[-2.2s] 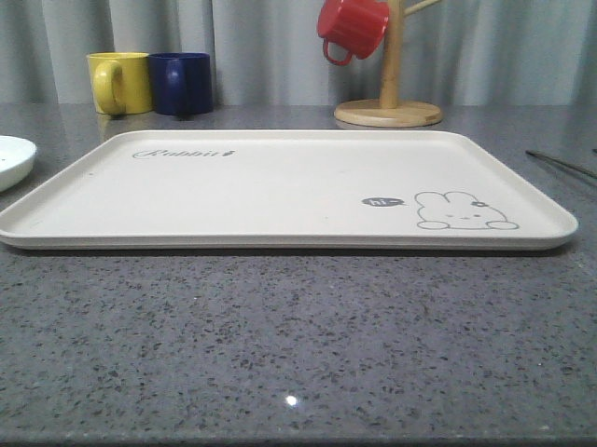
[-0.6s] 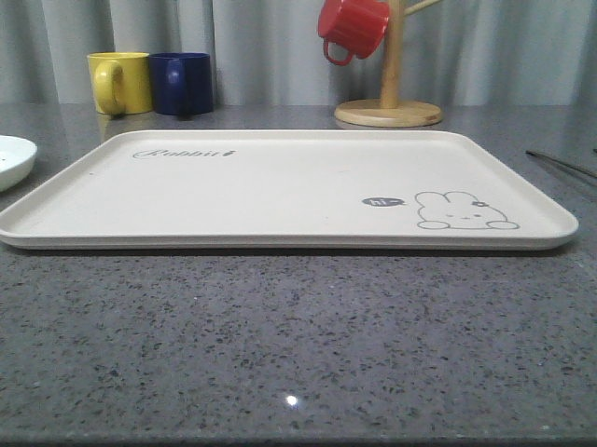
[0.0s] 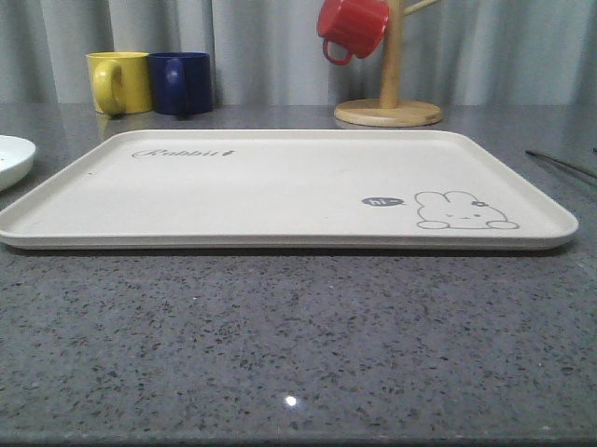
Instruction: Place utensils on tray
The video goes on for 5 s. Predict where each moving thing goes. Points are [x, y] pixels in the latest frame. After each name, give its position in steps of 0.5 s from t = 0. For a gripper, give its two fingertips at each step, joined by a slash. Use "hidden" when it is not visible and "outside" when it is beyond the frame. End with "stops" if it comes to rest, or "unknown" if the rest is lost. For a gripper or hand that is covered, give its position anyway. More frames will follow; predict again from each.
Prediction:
white plate: [11, 162] [11, 162] [6, 161] [73, 131] [140, 101] [184, 120] [192, 165] [195, 170] stops
robot's left gripper: outside outside outside outside outside [65, 59]/[66, 58] [60, 81]/[83, 72] outside outside outside outside

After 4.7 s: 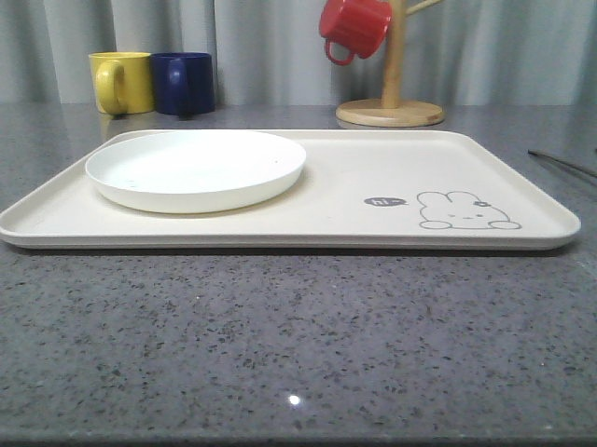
metal fork: [573, 167] [573, 167] [573, 167] [573, 167] [570, 166] [449, 111] [406, 122] [384, 150] [361, 178] stops
robot's right gripper: outside outside outside [565, 154]/outside [582, 170]/[587, 170] [437, 81]/[441, 82] [352, 147]/[357, 148] [345, 155]/[352, 157] [334, 139]/[367, 147] [465, 74]/[501, 74] outside

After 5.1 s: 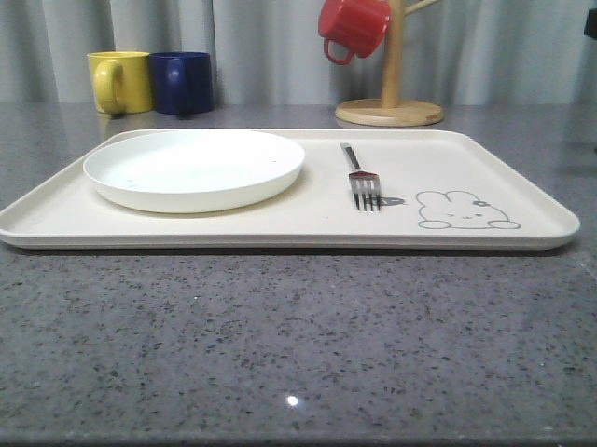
metal chopsticks: hidden hidden hidden [539, 85] [427, 144] [423, 173] [423, 179] stops
robot's right gripper: outside outside outside [540, 81]/[555, 82] [401, 140]/[415, 144] [394, 155]/[412, 160] [422, 104]/[464, 110] outside outside outside outside

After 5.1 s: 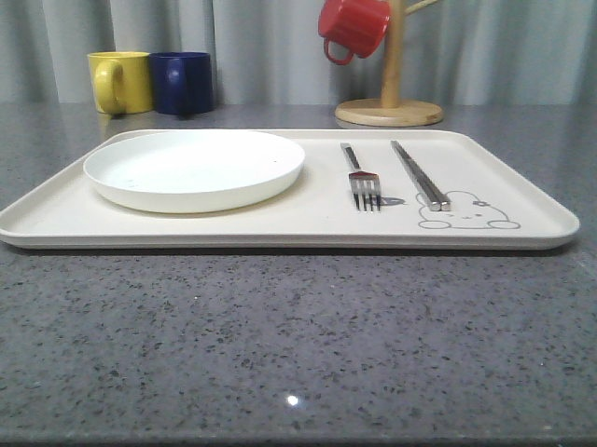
metal spoon: hidden hidden [499, 138] [484, 175] [478, 181] stops
robot's right gripper: outside outside [463, 115]/[469, 117] [453, 153]/[459, 155] [441, 150]/[471, 158] [517, 56]/[517, 56] outside outside outside outside outside

